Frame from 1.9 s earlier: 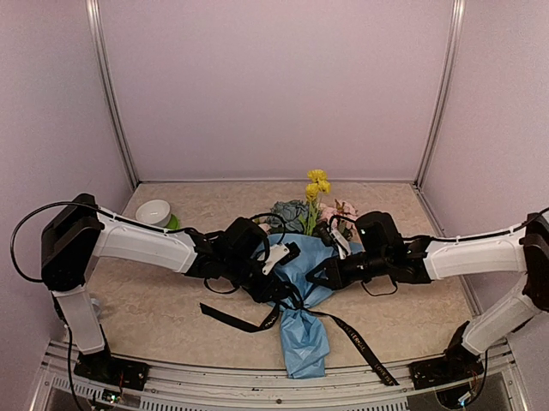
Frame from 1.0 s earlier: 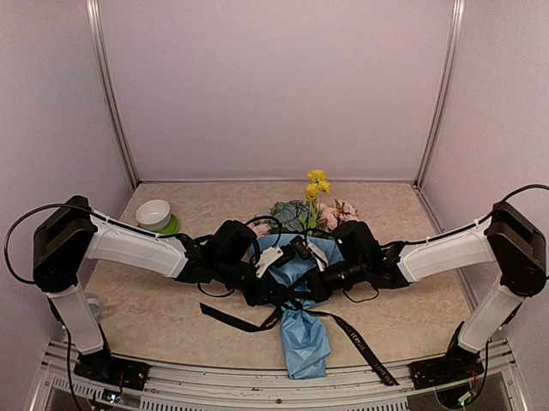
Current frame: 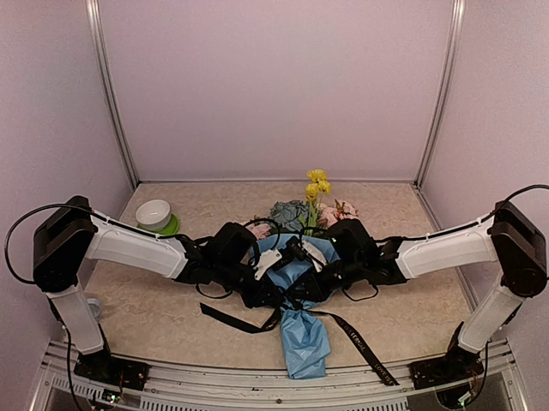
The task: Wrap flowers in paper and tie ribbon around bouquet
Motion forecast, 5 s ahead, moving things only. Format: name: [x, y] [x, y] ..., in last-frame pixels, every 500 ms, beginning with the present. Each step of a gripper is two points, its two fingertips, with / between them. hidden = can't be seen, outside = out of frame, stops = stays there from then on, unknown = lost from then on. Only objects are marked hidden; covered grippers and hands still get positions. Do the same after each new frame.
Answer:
black ribbon with gold lettering: [299, 319] [299, 319] [299, 319] [298, 319] [298, 319] [298, 317] [298, 314] [297, 313] [297, 312] [293, 310] [287, 308]
robot's left gripper: [279, 296]/[283, 300] [279, 296]/[282, 301] [277, 298]/[280, 303] [276, 298]/[279, 303] [275, 297]/[278, 302] [273, 281]/[279, 295] [243, 266]/[255, 280] [244, 288]/[253, 303] [253, 283]/[258, 292] [250, 287]/[250, 287] [245, 293]/[245, 293]
robot's right gripper: [287, 295]/[289, 292] [287, 297]/[288, 296] [287, 300]/[289, 298] [285, 301]/[289, 298] [286, 298]/[286, 298] [288, 293]/[288, 293] [299, 281]/[299, 281] [302, 282]/[302, 282] [302, 282]/[302, 282] [322, 279]/[322, 279] [353, 295]/[353, 295]

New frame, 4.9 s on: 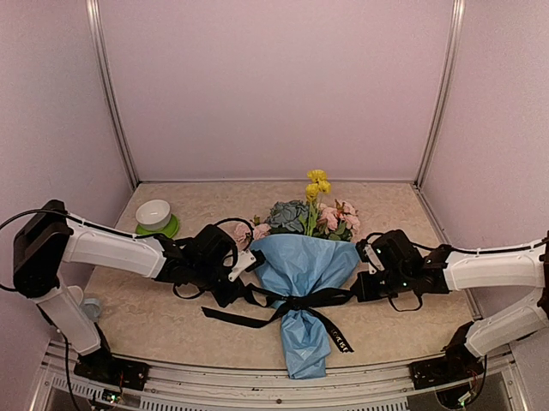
flower bouquet in blue paper: [302, 271] [302, 271] [302, 271] [302, 271] [302, 271] [302, 271] [297, 267] [289, 262] stops
black ribbon with gold lettering: [287, 307] [287, 309] [287, 309] [287, 308] [286, 308] [285, 308] [276, 304] [262, 298] stops
robot's left gripper: [245, 293]/[246, 293] [245, 294]/[245, 294] [246, 294]/[246, 294] [246, 292]/[246, 292] [246, 292]/[246, 292] [245, 291]/[245, 291] [250, 261]/[250, 261] [236, 254]/[236, 254] [229, 260]/[229, 260] [229, 264]/[230, 264] [235, 273]/[235, 273]
robot's right gripper: [351, 290]/[351, 290] [341, 295]/[359, 292] [335, 300]/[350, 298] [331, 276]/[348, 267] [354, 322]/[355, 297] [336, 312]/[336, 297] [335, 324]/[335, 324] [317, 344]/[317, 344] [307, 355]/[307, 355] [312, 358]/[312, 358] [328, 324]/[328, 324]

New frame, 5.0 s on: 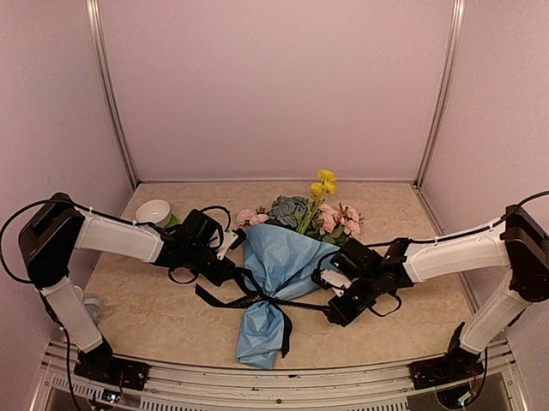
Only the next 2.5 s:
flower bouquet in blue paper: [289, 265] [300, 264] stops
black ribbon with gold lettering: [263, 302] [285, 301] stops
robot's left gripper: [236, 275]/[236, 275] [242, 291]/[242, 291] [210, 242]/[238, 257] [147, 210]/[181, 211] [116, 228]/[147, 226] [120, 223]/[149, 221]
robot's right gripper: [330, 318]/[330, 318] [346, 288]/[346, 288] [346, 266]/[372, 251] [401, 220]/[429, 221] [412, 232]/[440, 232] [406, 223]/[434, 219]

